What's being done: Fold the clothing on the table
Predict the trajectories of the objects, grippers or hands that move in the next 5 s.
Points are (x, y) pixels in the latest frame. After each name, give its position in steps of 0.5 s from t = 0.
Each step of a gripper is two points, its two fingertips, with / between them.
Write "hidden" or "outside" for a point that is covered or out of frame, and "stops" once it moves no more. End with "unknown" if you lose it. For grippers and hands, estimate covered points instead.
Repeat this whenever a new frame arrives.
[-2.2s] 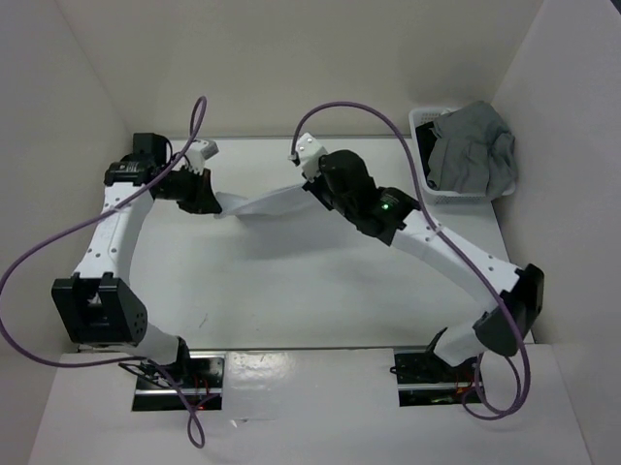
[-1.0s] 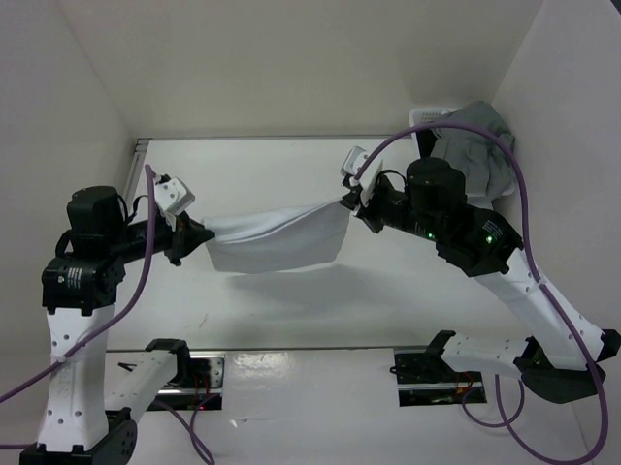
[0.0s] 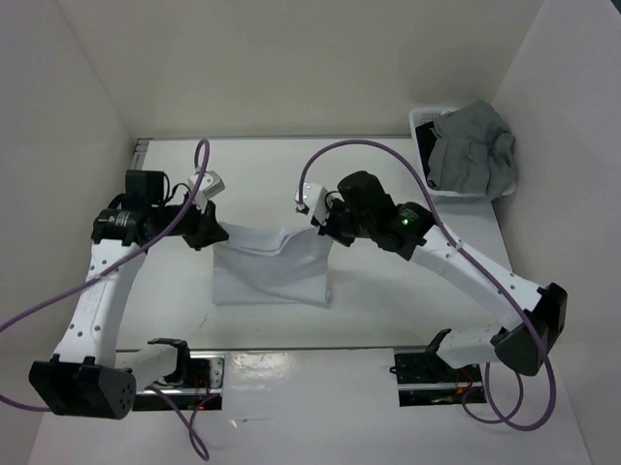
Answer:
white garment: (273, 266) (283, 244) (283, 240) (287, 235) (292, 230) stops
robot's left gripper: (228, 235)/(228, 235) (236, 207)/(236, 207) (237, 203)/(242, 204) (239, 202)/(244, 203) (241, 217)/(246, 219) (222, 199)/(238, 207) (238, 202)/(257, 214) (251, 178)/(269, 189) (253, 177)/(270, 185) (256, 180)/(271, 187) (265, 183)/(265, 183)
robot's right gripper: (324, 227)/(324, 227) (333, 186)/(333, 186) (331, 199)/(331, 199) (342, 181)/(342, 180) (354, 160)/(366, 156) (360, 159)/(390, 149) (391, 215)/(422, 207) (391, 212)/(421, 204) (388, 213)/(417, 205) stops

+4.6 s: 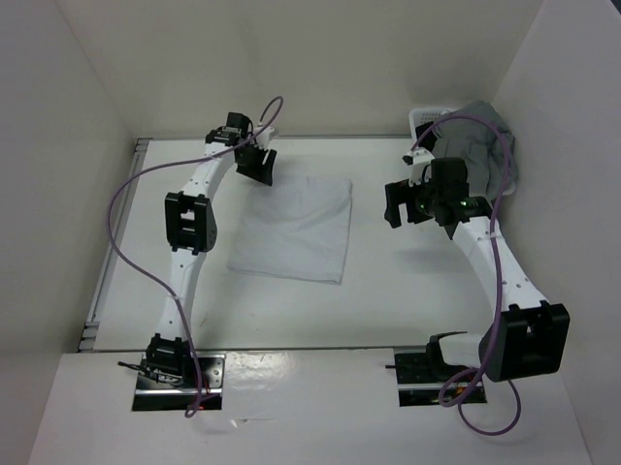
robot's left gripper: (258, 178)/(271, 184) (264, 185)/(264, 185) (257, 187)/(257, 187) (235, 185)/(243, 186) (223, 162)/(244, 165) (244, 216)/(264, 222) (242, 205)/(263, 212) (249, 209)/(269, 213) (246, 207)/(266, 211) stops
robot's right gripper: (386, 215)/(415, 207) (385, 216)/(414, 207) (384, 217)/(413, 207) (383, 217)/(411, 207) (382, 218)/(410, 208) (374, 225)/(401, 215) (330, 246)/(352, 227) (320, 242)/(341, 223) (303, 251)/(321, 229) (298, 252)/(316, 231) (305, 257)/(320, 235)

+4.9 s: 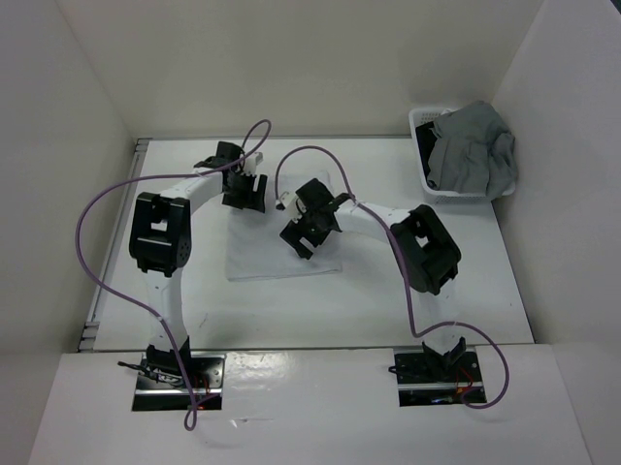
robot's left gripper: (243, 207)/(264, 210) (239, 207)/(260, 209) (240, 207)/(262, 209) (222, 181)/(244, 182) (205, 225)/(226, 231) (201, 250)/(222, 257) (208, 220)/(229, 223) (198, 217)/(218, 217) stops
robot's right gripper: (302, 256)/(318, 234) (316, 259)/(330, 237) (318, 252)/(333, 230) (335, 186)/(358, 171) (344, 226)/(367, 207) (350, 246)/(372, 226) (338, 227)/(362, 210) (301, 206)/(324, 190) (272, 209)/(296, 196) (277, 214)/(301, 203) (277, 196)/(302, 187)

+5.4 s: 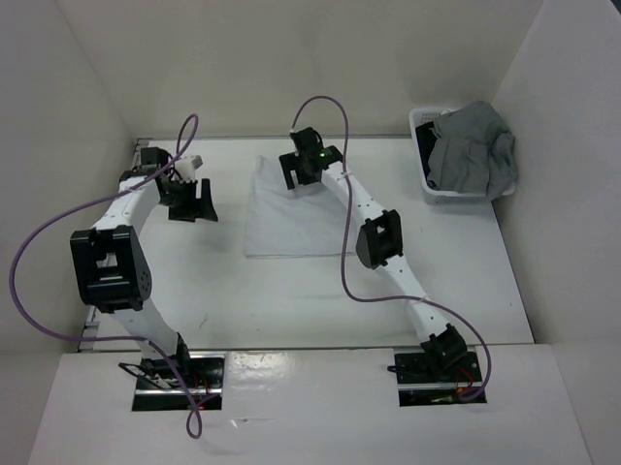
white garment: (302, 208) (302, 208) (302, 208) (302, 208) (302, 208) (302, 208) (302, 208) (301, 208) (300, 209) (299, 211) (293, 221)
robot's left gripper: (196, 220)/(217, 219) (208, 218)/(227, 219) (232, 251)/(245, 250) (240, 252)/(252, 249) (247, 253)/(255, 252) (247, 253)/(253, 252) (247, 253)/(253, 252) (246, 253)/(253, 252) (247, 253)/(248, 253) (246, 253)/(246, 253) (239, 242)/(239, 242)
robot's right gripper: (292, 186)/(317, 179) (298, 154)/(326, 146) (360, 219)/(386, 210) (364, 220)/(390, 211) (362, 231)/(383, 225) (355, 241)/(374, 235) (350, 249)/(368, 243) (350, 252)/(361, 248) (347, 255)/(349, 254) (349, 256)/(349, 256) (341, 261)/(341, 261)

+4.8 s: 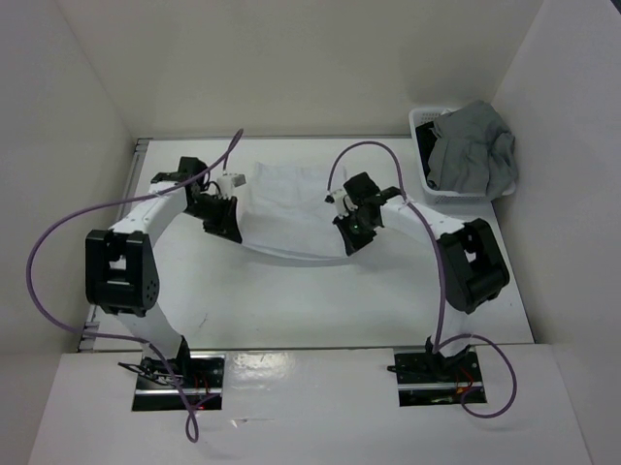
white garment: (295, 213) (291, 229) (292, 229) (297, 223) (296, 217) (297, 209) (303, 206) stops
robot's left gripper: (241, 241)/(241, 241) (235, 251)/(235, 251) (235, 239)/(235, 239) (244, 213)/(244, 213) (247, 185)/(247, 185) (253, 178)/(253, 178) (241, 152)/(250, 151) (238, 185)/(253, 187) (229, 217)/(246, 217) (239, 223)/(253, 222) (239, 209)/(252, 207)
robot's right gripper: (348, 253)/(348, 253) (343, 269)/(343, 269) (340, 268)/(340, 268) (351, 235)/(351, 235) (348, 223)/(348, 223) (347, 202)/(347, 202) (368, 182)/(376, 187) (342, 200)/(356, 196) (355, 212)/(372, 209) stops

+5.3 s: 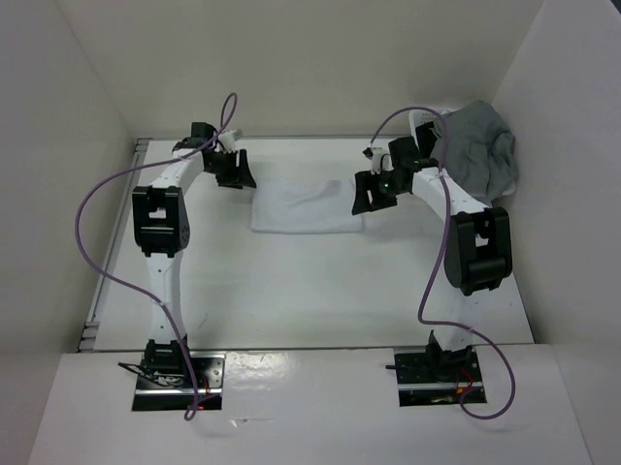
white garment: (307, 206) (307, 206) (307, 206) (306, 206) (303, 206) (304, 211) (303, 213) (301, 218) (277, 227) (274, 231) (271, 231)
robot's left gripper: (244, 187)/(256, 186) (253, 181)/(264, 180) (256, 195)/(265, 195) (257, 194)/(263, 194) (260, 197)/(260, 197) (260, 204)/(260, 204) (257, 208)/(257, 208) (255, 214)/(255, 214) stops
robot's right gripper: (353, 213)/(369, 210) (350, 213)/(365, 210) (350, 213)/(364, 210) (351, 216)/(365, 213) (351, 225)/(367, 224) (347, 223)/(362, 223) (351, 223)/(356, 223) (353, 223)/(353, 223) (302, 199)/(302, 199) (275, 237)/(275, 237) (254, 227)/(254, 227)

